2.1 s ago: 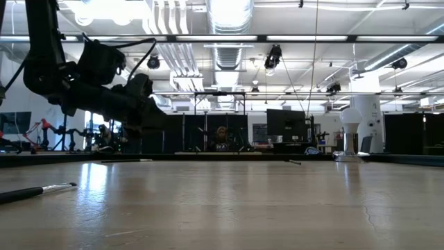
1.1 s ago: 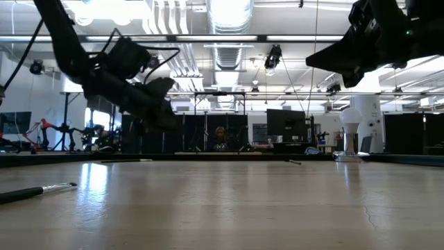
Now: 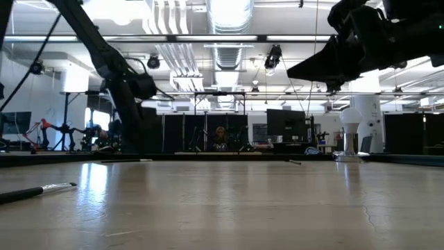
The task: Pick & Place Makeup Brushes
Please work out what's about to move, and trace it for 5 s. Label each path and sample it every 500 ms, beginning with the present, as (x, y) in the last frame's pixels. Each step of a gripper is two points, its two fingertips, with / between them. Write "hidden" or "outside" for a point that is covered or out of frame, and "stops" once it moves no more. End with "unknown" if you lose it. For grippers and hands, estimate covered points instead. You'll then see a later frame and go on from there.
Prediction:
slim black makeup brush: (127, 160) (127, 160) (127, 160) (136, 149) (173, 108) (211, 50) (227, 38) (241, 28) (247, 27) (254, 26) (280, 21)
robot's left gripper: (139, 150)/(142, 150) (140, 157)/(144, 158) (141, 157)/(142, 158) (147, 142)/(147, 142) (192, 92)/(192, 92) (219, 25)/(219, 25) (243, 1)/(243, 1) outside outside outside (230, 0)/outside
robot's right gripper: (287, 74)/(287, 74) (279, 76)/(279, 76) (278, 77)/(278, 77) (278, 77)/(278, 77) (281, 79)/(281, 79) (267, 29)/(267, 29) (251, 1)/(252, 11) (246, 5)/(247, 15) (241, 4)/(241, 10) (234, 6)/(235, 8) outside

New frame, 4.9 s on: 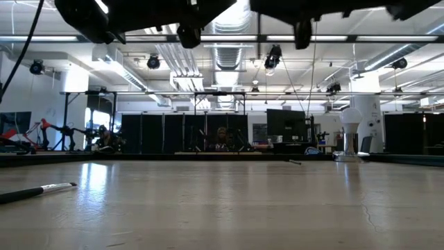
slim black makeup brush: (259, 26) (363, 3) hidden hidden hidden hidden hidden hidden hidden hidden hidden
robot's left gripper: outside (227, 17)/(227, 9) (227, 29)/(227, 21) (227, 27)/(227, 19) (226, 28)/(227, 20) (226, 32)/(227, 24) (225, 42)/(226, 34) (223, 63)/(223, 61) (185, 98)/(185, 98) (85, 128)/(93, 121) (58, 172)/(74, 170)
robot's right gripper: (249, 5)/(249, 5) outside outside outside outside outside outside outside (302, 40)/(302, 40) stops

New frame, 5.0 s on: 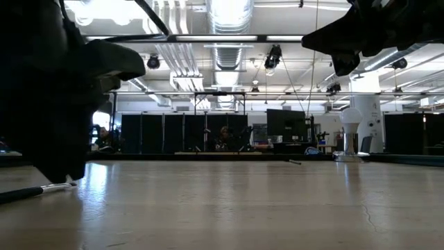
black makeup brush with silver ferrule: (25, 194) (25, 194) (36, 187) (71, 159) (176, 87) (241, 44) (259, 27) (283, 14) (307, 4) hidden hidden
robot's left gripper: (58, 172)/(74, 170) (62, 178)/(77, 175) (75, 182)/(76, 182) (127, 127)/(127, 127) (204, 50)/(204, 50) outside outside outside outside (242, 14)/(243, 7) (239, 23)/(241, 16)
robot's right gripper: (302, 42)/(302, 42) (302, 42)/(301, 42) (302, 42)/(302, 42) (302, 43)/(302, 43) (301, 41)/(301, 41) (302, 4)/(299, 12) outside outside outside outside outside

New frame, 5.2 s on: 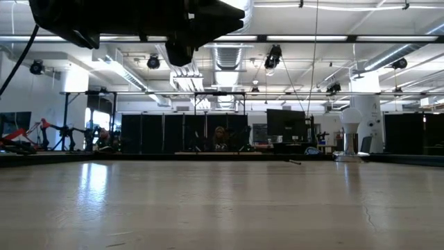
black eyebrow comb brush: (293, 162) (293, 162) (293, 162) (293, 162) (293, 162) (293, 162) (293, 162) (293, 162) (289, 149) (276, 108) (265, 67)
robot's left gripper: (239, 24)/(241, 17) (239, 27)/(241, 20) (239, 36)/(241, 29) (225, 63)/(225, 62) (197, 89)/(197, 89) (196, 90)/(196, 90) (195, 97)/(195, 97) (195, 97)/(195, 97) (188, 99)/(188, 99) (198, 70)/(197, 63) (230, 53)/(230, 46)
robot's right gripper: outside outside outside outside (308, 66)/(308, 66) (281, 115)/(281, 115) (286, 147)/(293, 148) (288, 163)/(293, 163) (288, 159)/(288, 159) (261, 104)/(261, 104) (258, 44)/(258, 45)

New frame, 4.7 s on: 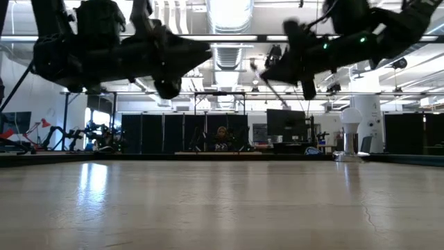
black eyebrow comb brush: (268, 85) (263, 55) (257, 26) (253, 2) (254, 8) (251, 40) (247, 56) (247, 58) (264, 30) (325, 8) hidden
robot's left gripper: (208, 55)/(207, 49) (239, 45)/(239, 37) (248, 25)/(248, 16) (255, 12)/(255, 3) (255, 7)/(255, 7) (251, 52)/(251, 52) (246, 66)/(246, 66) (245, 68)/(245, 68) (241, 71)/(245, 66) (233, 69)/(237, 63) (233, 70)/(236, 64)
robot's right gripper: (260, 78)/(260, 79) (254, 23)/(254, 24) outside outside outside (261, 28)/(264, 38) (241, 20)/(248, 32) (239, 28)/(240, 30) outside outside outside

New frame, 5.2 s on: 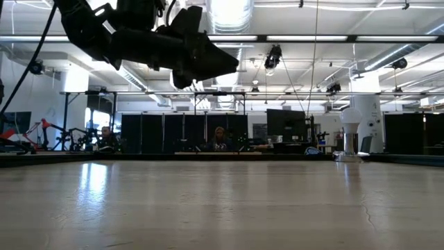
robot's left gripper: (232, 69)/(235, 64) (232, 68)/(233, 65) (229, 73)/(230, 72) (229, 74)/(230, 72) (228, 60)/(228, 60) (192, 50)/(192, 50) (158, 58)/(158, 58) (139, 67)/(139, 67) (127, 89)/(127, 89) (119, 80)/(119, 80) (120, 84)/(120, 84)
robot's right gripper: outside outside outside outside outside outside (265, 27)/(265, 27) (299, 48)/(299, 48) (327, 62)/(327, 62) (339, 68)/(339, 68) (339, 74)/(339, 74)

